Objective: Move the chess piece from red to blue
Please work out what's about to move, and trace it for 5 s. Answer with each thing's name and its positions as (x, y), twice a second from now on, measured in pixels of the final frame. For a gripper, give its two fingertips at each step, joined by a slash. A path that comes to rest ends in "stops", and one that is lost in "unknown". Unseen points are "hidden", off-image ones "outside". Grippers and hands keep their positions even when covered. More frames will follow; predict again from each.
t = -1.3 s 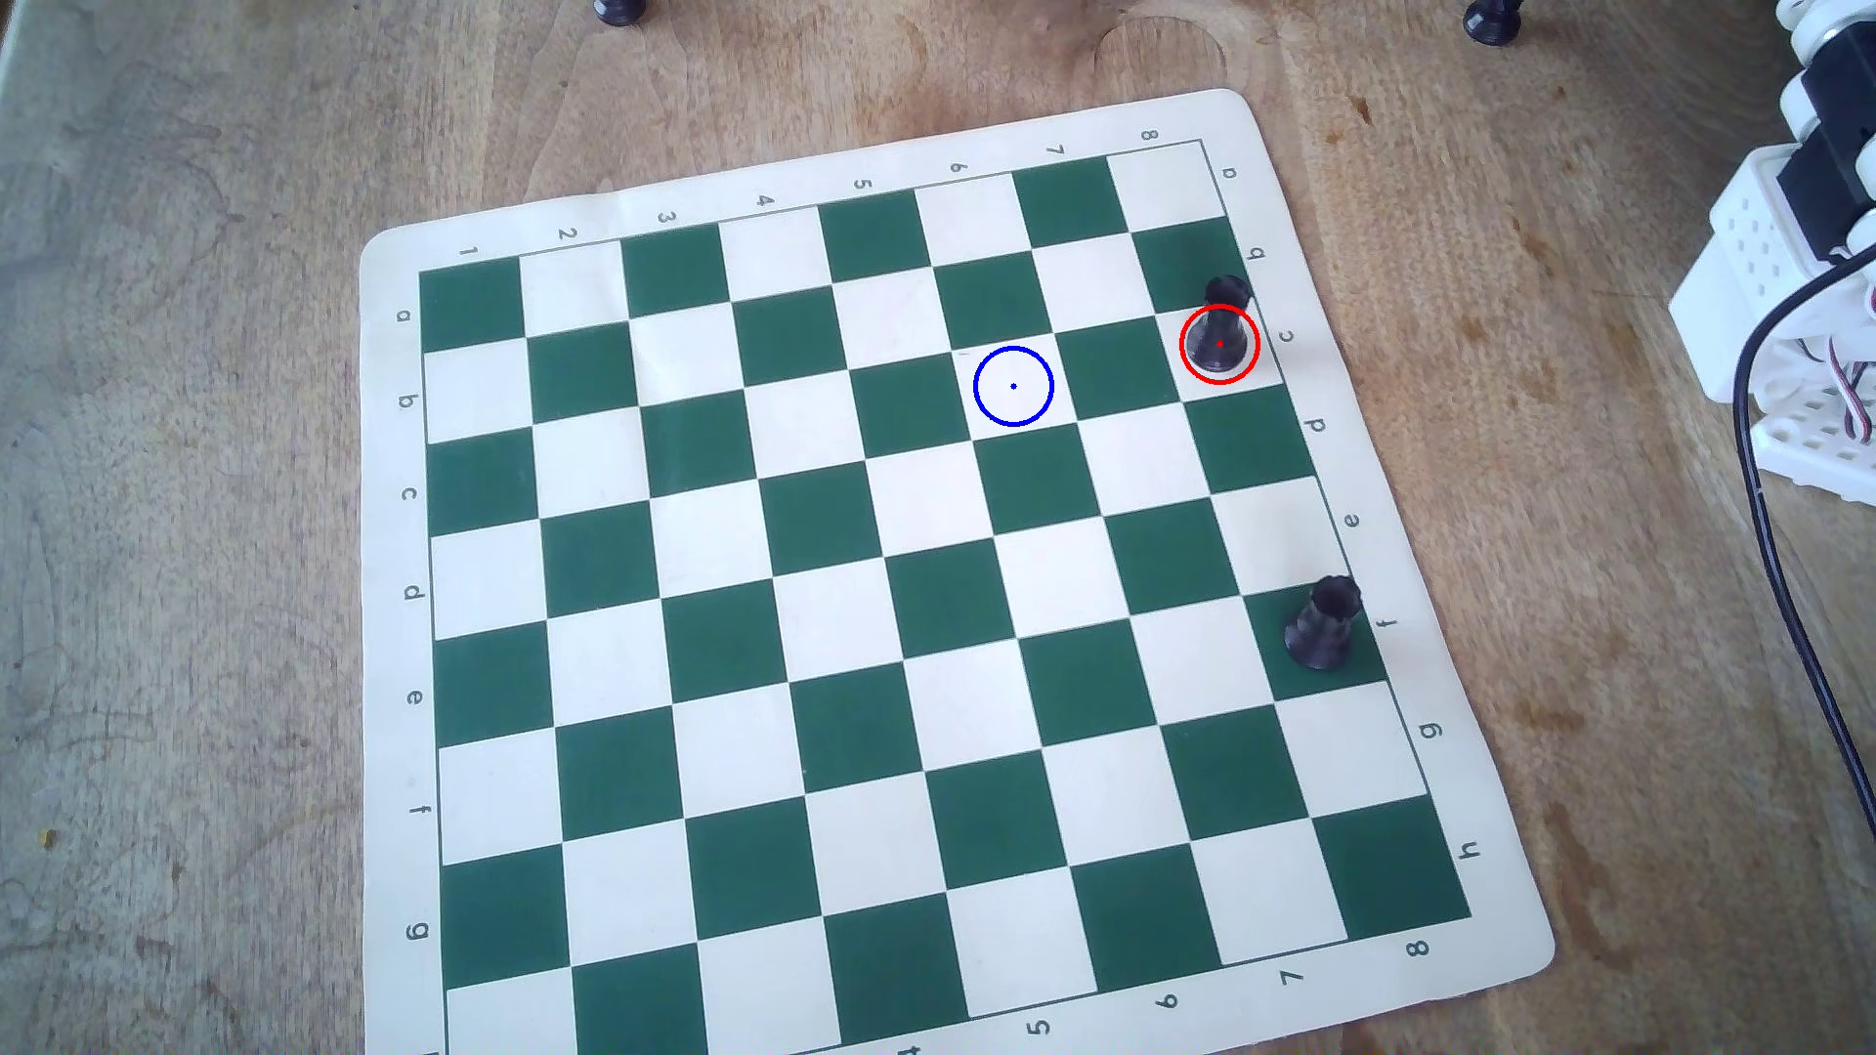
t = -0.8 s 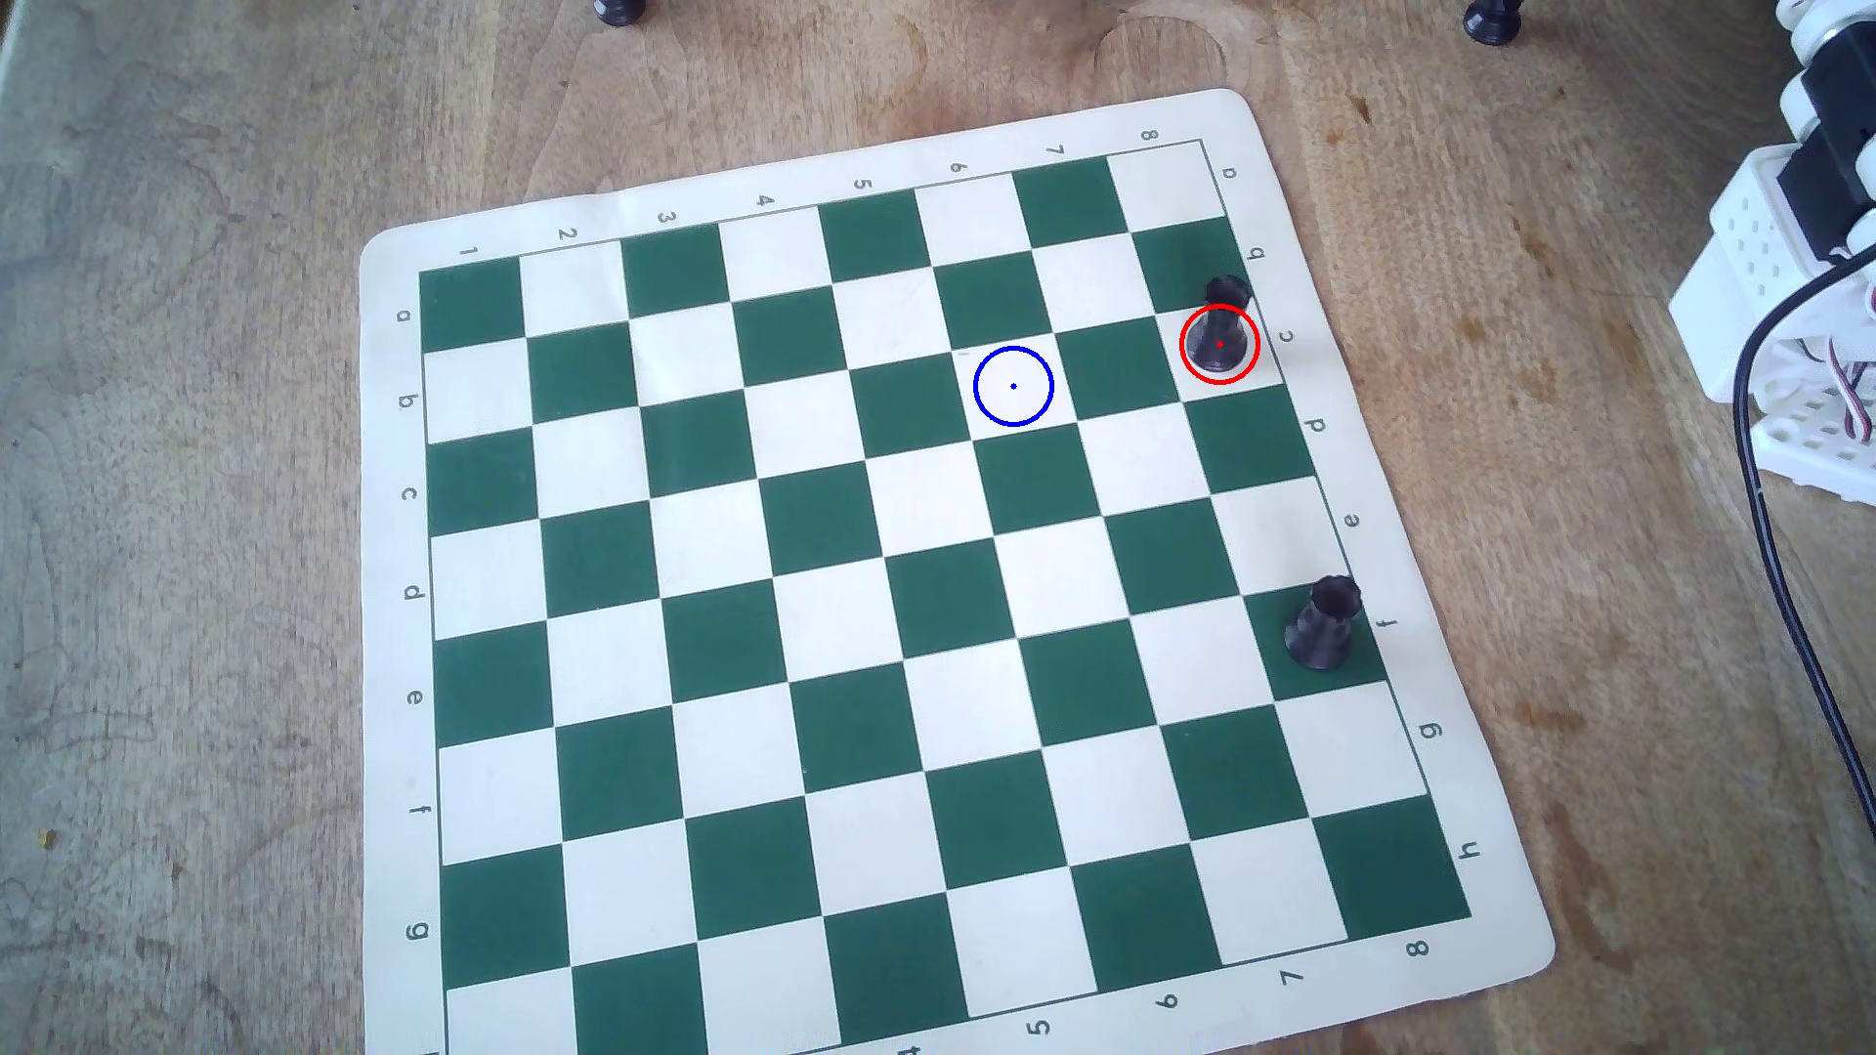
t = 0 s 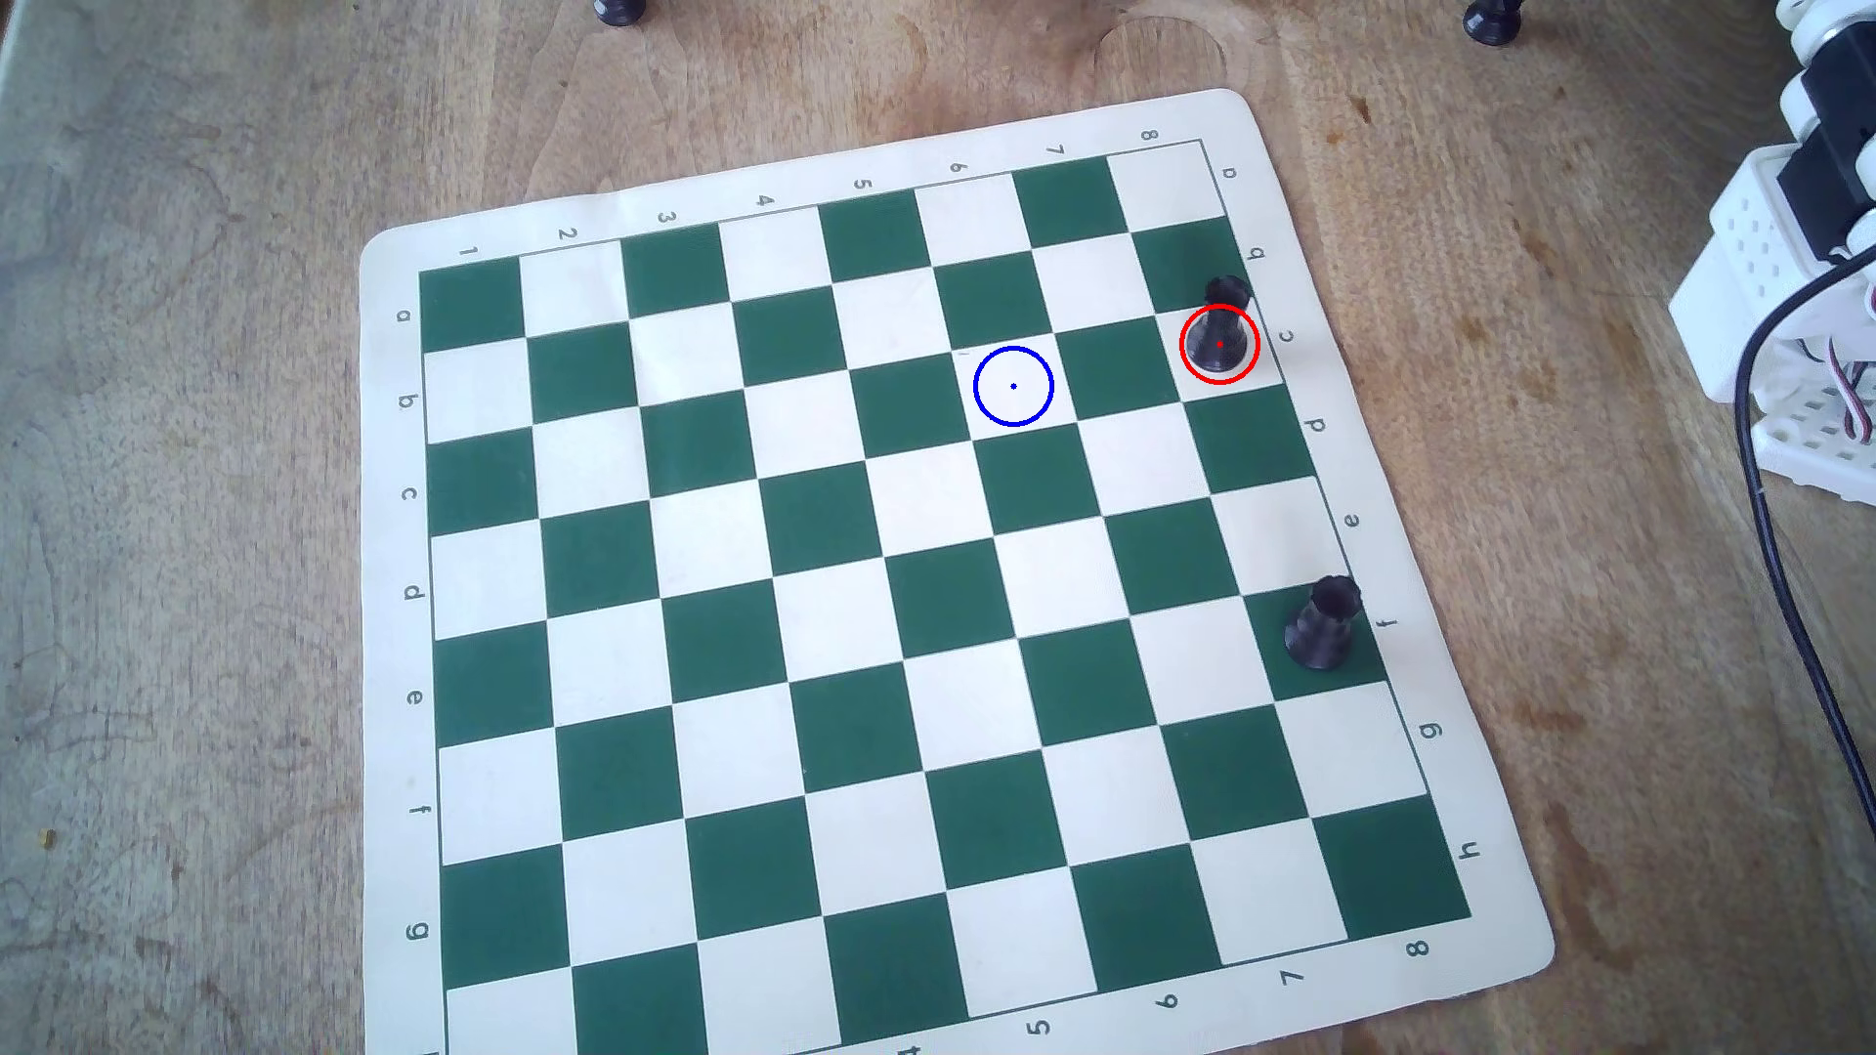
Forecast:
gripper: outside outside outside (1239, 120)/(1248, 187) (1367, 288)/(1375, 384) (1257, 281)/(1251, 368) (1248, 291)/(1245, 350) (1233, 292)/(1233, 357) (1207, 285)/(1206, 351) (1196, 298)/(1194, 356) (1192, 291)/(1192, 317)

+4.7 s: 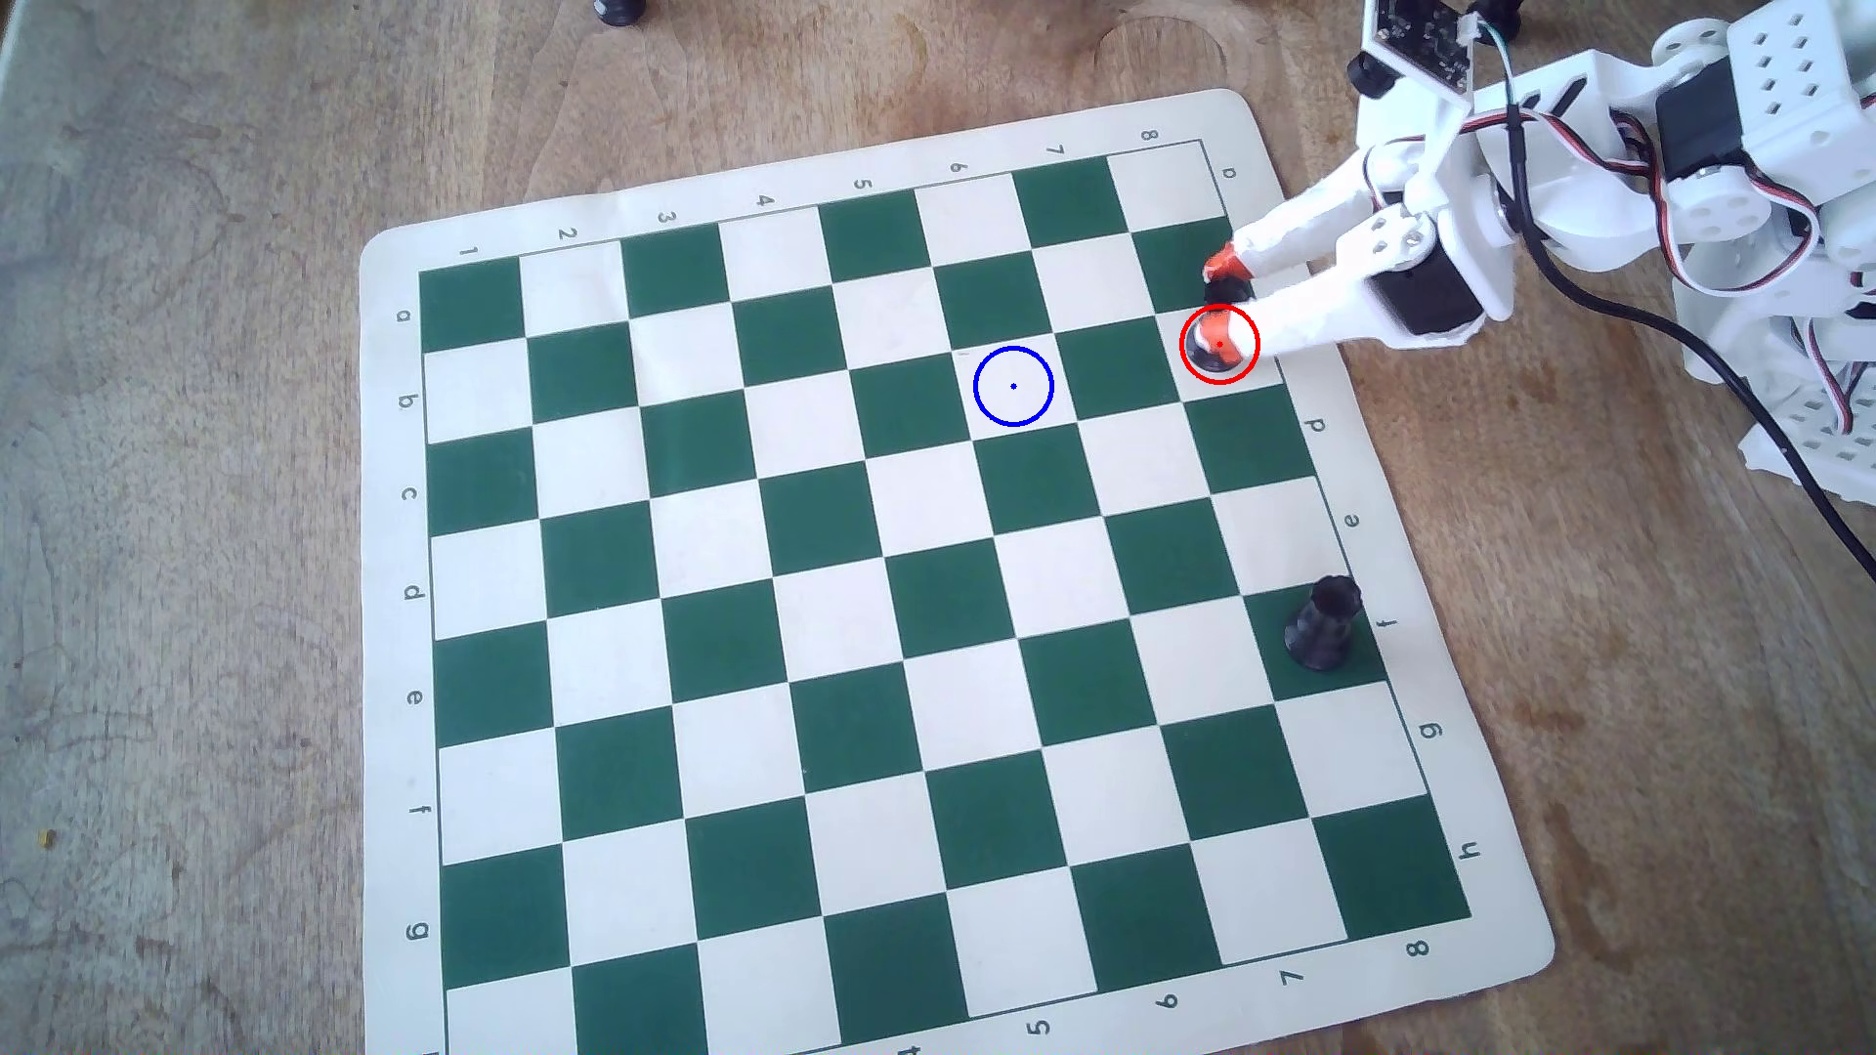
black chess piece: (1219, 325) (1222, 328) (1243, 298) (1094, 290) (1015, 325) (995, 357) (1011, 363) stops
gripper: (1191, 293)/(1190, 333) (1194, 297)/(1193, 319) (1224, 290)/(1225, 310) (1089, 227)/(1090, 250) (971, 263)/(970, 284) (972, 332)/(970, 353) (983, 348)/(982, 368) (983, 330)/(978, 382) (1067, 282)/(1066, 317) (1294, 242)/(1294, 243) outside

